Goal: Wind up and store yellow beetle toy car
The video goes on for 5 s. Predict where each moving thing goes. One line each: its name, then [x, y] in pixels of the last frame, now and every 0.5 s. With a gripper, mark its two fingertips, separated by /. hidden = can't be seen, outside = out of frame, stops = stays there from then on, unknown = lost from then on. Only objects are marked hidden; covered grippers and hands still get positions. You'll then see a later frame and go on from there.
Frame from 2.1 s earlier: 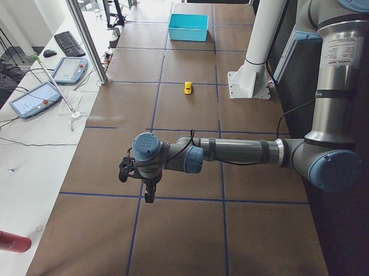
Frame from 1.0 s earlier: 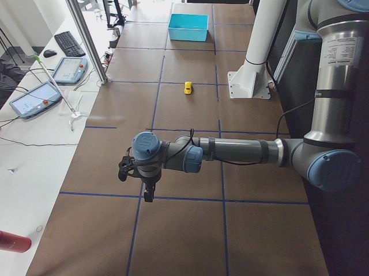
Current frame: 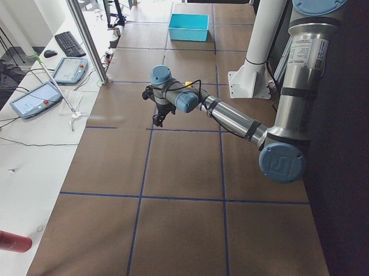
robot's left gripper: [161, 126]/[173, 114] [174, 99]/[186, 91] [180, 81]/[192, 74] [177, 69]/[190, 63] [177, 69]/[191, 69] [178, 75]/[191, 75] [180, 79]/[192, 80] [183, 83]/[196, 83] [183, 84]/[195, 85] [184, 85]/[191, 86] [185, 82]/[191, 83]

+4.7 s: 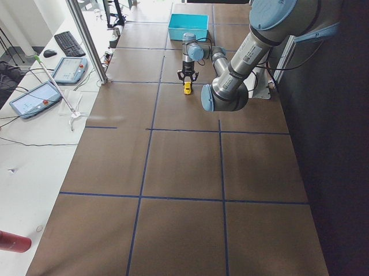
yellow beetle toy car: [187, 88] [186, 82] [183, 80] [180, 78] [180, 80] [180, 81] [180, 83] [179, 85] [179, 87] [180, 89] [180, 92]
robot's left gripper: [184, 85]/[191, 86] [183, 80]/[190, 80] [178, 73]/[185, 73] [177, 75]/[183, 75] [176, 76]/[183, 77] [176, 78]/[183, 79] [176, 80]/[183, 81] [176, 82]/[183, 83] [176, 84]/[183, 84] [176, 87]/[183, 87] [177, 89]/[184, 89]

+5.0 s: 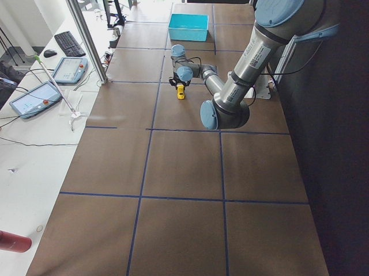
yellow beetle toy car: [180, 92] [181, 94] [183, 98] [184, 99] [184, 101] hidden hidden hidden hidden [180, 43] [180, 43]
robot's left gripper: [177, 89]/[184, 89] [177, 92]/[184, 92] [179, 95]/[186, 95] [180, 97]/[187, 98] [181, 98]/[188, 98] [179, 97]/[189, 98] [178, 97]/[191, 97] [173, 100]/[186, 100] [160, 112]/[175, 110] [151, 128]/[166, 123] [150, 156]/[165, 146]

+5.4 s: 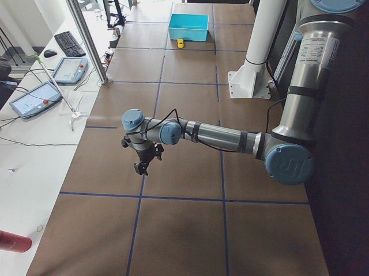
robot's left gripper: [147, 174]/[159, 161] [146, 186]/[152, 168] [147, 194]/[151, 174] [152, 201]/[155, 180] [156, 205]/[158, 184] [157, 209]/[159, 189] [158, 213]/[160, 192] stops
robot's right gripper: outside [189, 8]/[184, 4] [187, 19]/[178, 16] [189, 30]/[178, 28] [188, 37]/[177, 36] [189, 40]/[178, 39] [189, 41]/[178, 40] [188, 41]/[178, 40] [187, 43]/[176, 42] [186, 44]/[176, 43] [183, 45]/[178, 44]

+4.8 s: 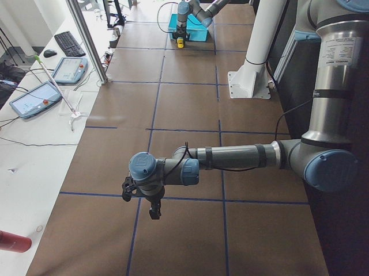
yellow beetle toy car: [180, 43] [180, 39] [187, 30] [194, 20] [193, 21] [192, 24] [191, 26] stops
robot's right gripper: [185, 44]/[176, 43] [183, 42]/[178, 41] [189, 30]/[183, 29] [196, 22]/[191, 21] [198, 23]/[193, 23] [196, 27]/[191, 27] [193, 29]/[188, 29] [193, 30]/[188, 30] [193, 31]/[188, 30] [194, 31]/[186, 31] [196, 27]/[186, 26]

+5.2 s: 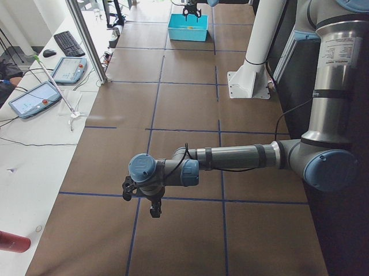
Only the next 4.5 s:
robot's right gripper: [197, 23]/[187, 22] [199, 9]/[190, 7] outside outside outside stops

